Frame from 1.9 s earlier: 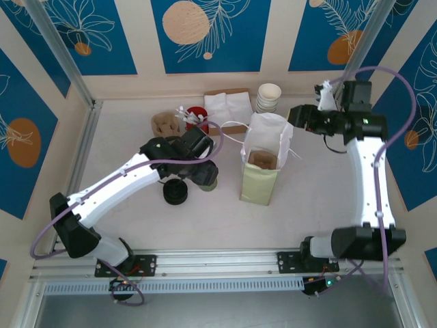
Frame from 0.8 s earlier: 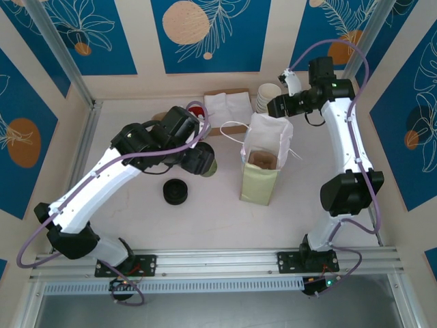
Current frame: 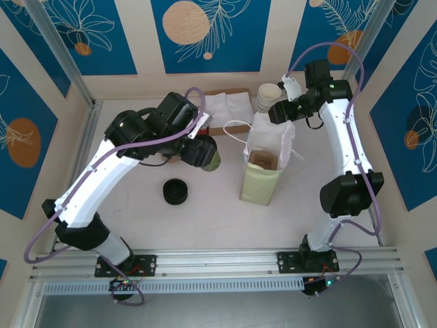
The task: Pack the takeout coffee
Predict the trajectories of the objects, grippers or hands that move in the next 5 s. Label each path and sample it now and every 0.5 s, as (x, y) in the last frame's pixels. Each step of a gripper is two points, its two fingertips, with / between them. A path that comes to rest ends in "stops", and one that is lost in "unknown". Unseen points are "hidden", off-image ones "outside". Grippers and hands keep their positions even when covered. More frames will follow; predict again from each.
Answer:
green coffee cup with black lid: (208, 153) (208, 153) (211, 142) (212, 143) (213, 142) (215, 145) (216, 146) (218, 146) (220, 148) (222, 151) hidden
light green paper bag with white handles: (266, 160) (264, 160) (262, 159) (247, 160) (226, 155) (223, 159) (225, 163) (225, 163) (221, 161) (218, 159) (218, 158)
brown pulp cup carrier: (262, 165) (262, 165) (261, 165) (248, 166) (227, 162) (224, 168) (224, 172) (224, 172) (221, 169) (219, 171) (218, 174)
robot's left gripper: (190, 144)/(208, 154) (190, 144)/(209, 153) (191, 133)/(211, 143) (192, 134)/(211, 143) (194, 133)/(213, 142) (195, 134)/(214, 143) (197, 137)/(216, 146) (200, 136)/(219, 145) (203, 139)/(221, 148) (209, 143)/(226, 153) (213, 153)/(229, 164)
robot's right gripper: (271, 117)/(284, 113) (272, 118)/(285, 113) (266, 121)/(268, 120) (252, 121)/(252, 121) (245, 118)/(245, 119) (232, 128)/(236, 128) (237, 129)/(246, 126) (240, 131)/(243, 129) (236, 124)/(236, 124) (230, 126)/(230, 125) (228, 127)/(228, 127)

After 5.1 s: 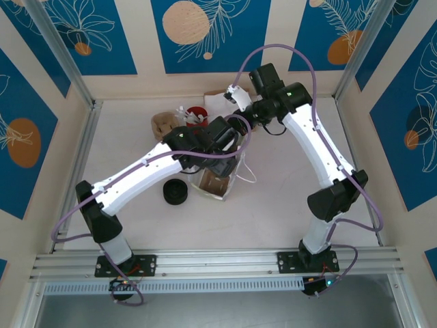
light green paper bag with white handles: (218, 158) (216, 162) (216, 168) (218, 167) (218, 167) (216, 168) stops
brown pulp cup carrier: (218, 174) (215, 176) (216, 180) (215, 180) (216, 180) (216, 180) (215, 181) (215, 182) (215, 183) (215, 184) (214, 180)
robot's right gripper: (228, 127)/(229, 126) (231, 131)/(232, 130) (229, 135)/(230, 134) (229, 134)/(230, 133) (230, 134)/(231, 133) (230, 135)/(231, 134) (229, 136)/(230, 136) (229, 136)/(230, 136) (228, 138)/(228, 137) (227, 138)/(228, 138) (225, 137)/(229, 134)

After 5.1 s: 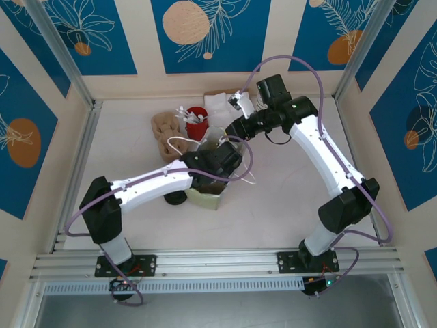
light green paper bag with white handles: (214, 169) (214, 165) (214, 162) (217, 160) (218, 159) (218, 159) (218, 159) (219, 158) (220, 158) (221, 157) (222, 155)
robot's left gripper: (208, 160)/(225, 169) (208, 158)/(224, 166) (211, 153)/(226, 159) (215, 149)/(229, 154) (215, 149)/(230, 153) (216, 149)/(230, 153) (215, 149)/(230, 153) (215, 149)/(231, 154) (215, 149)/(231, 154) (212, 148)/(234, 153) (209, 149)/(233, 153)
robot's right gripper: (225, 135)/(230, 131) (234, 108)/(242, 104) (251, 108)/(262, 106) (265, 128)/(275, 130) (263, 129)/(272, 132) (253, 127)/(262, 131) (249, 125)/(257, 130) (244, 127)/(253, 133) (242, 132)/(248, 136) (249, 132)/(249, 132) (250, 130)/(250, 130)

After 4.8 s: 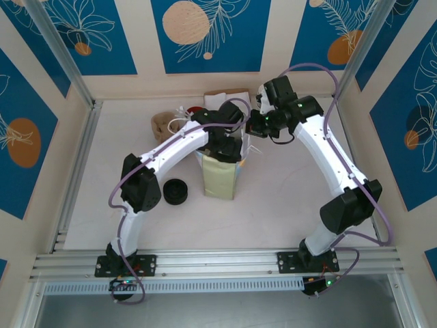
green coffee cup with black lid: hidden (225, 152) (223, 152) (227, 153) (232, 155) (230, 156) (226, 157) (222, 157) (219, 158) (217, 160) (215, 163)
light green paper bag with white handles: (222, 155) (223, 155) (221, 155) (225, 156) (229, 157) (227, 158) (223, 159) (220, 159) (218, 159) (216, 161) (214, 164)
brown pulp cup carrier: hidden (224, 162) (222, 161) (227, 164) (232, 167) (230, 168) (226, 169) (223, 169) (220, 169) (218, 171) (216, 173)
robot's left gripper: (210, 148)/(234, 153) (208, 149)/(232, 153) (211, 143)/(236, 146) (213, 137)/(238, 138) (206, 114)/(230, 114) (184, 106)/(209, 104) (173, 108)/(198, 104) (170, 114)/(195, 109) (168, 115)/(192, 110) (166, 116)/(191, 110) (159, 108)/(183, 101)
robot's right gripper: (248, 131)/(248, 131) (253, 132)/(253, 132) (250, 131)/(250, 131) (249, 129)/(250, 129) (251, 135)/(251, 135) (249, 139)/(249, 139) (246, 140)/(246, 140) (239, 137)/(240, 137) (238, 137)/(238, 138) (232, 139)/(233, 139) (230, 137)/(236, 140)

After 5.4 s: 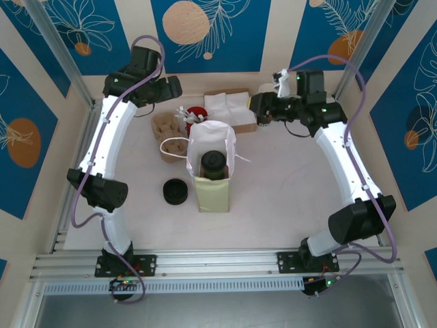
robot's left gripper: (151, 97)/(174, 90) (152, 100)/(173, 93) (158, 110)/(175, 104) (157, 103)/(170, 99) (158, 115)/(166, 111) (166, 115)/(173, 111) (172, 115)/(179, 112) (177, 117)/(182, 115) (177, 119)/(182, 117) (181, 120)/(184, 119) (178, 121)/(180, 120)
robot's right gripper: (247, 105)/(254, 108) (255, 86)/(262, 89) (256, 98)/(262, 102) (260, 102)/(265, 106) (263, 102)/(268, 104) (262, 104)/(267, 106) (261, 106)/(266, 108) (263, 108)/(268, 110) (264, 109)/(269, 111) (265, 111)/(270, 113) (268, 110)/(273, 112)

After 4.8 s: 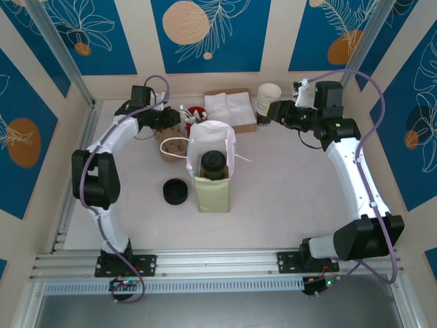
white paper-wrapped straw: (190, 122) (187, 120) (183, 127) (178, 145) (176, 161) (188, 169) stops
robot's left gripper: (180, 121)/(182, 120) (174, 118)/(177, 118) (168, 113)/(171, 112) (153, 110)/(157, 109) (135, 105)/(138, 105) (153, 129)/(158, 129) (170, 152)/(177, 152) (177, 161)/(185, 162) (180, 169)/(189, 170) (182, 172)/(190, 174) (184, 174)/(190, 175)
robot's right gripper: (267, 110)/(271, 112) (269, 110)/(274, 113) (272, 112)/(276, 114) (273, 113)/(277, 115) (272, 113)/(277, 115) (271, 115)/(276, 117) (272, 116)/(277, 118) stops

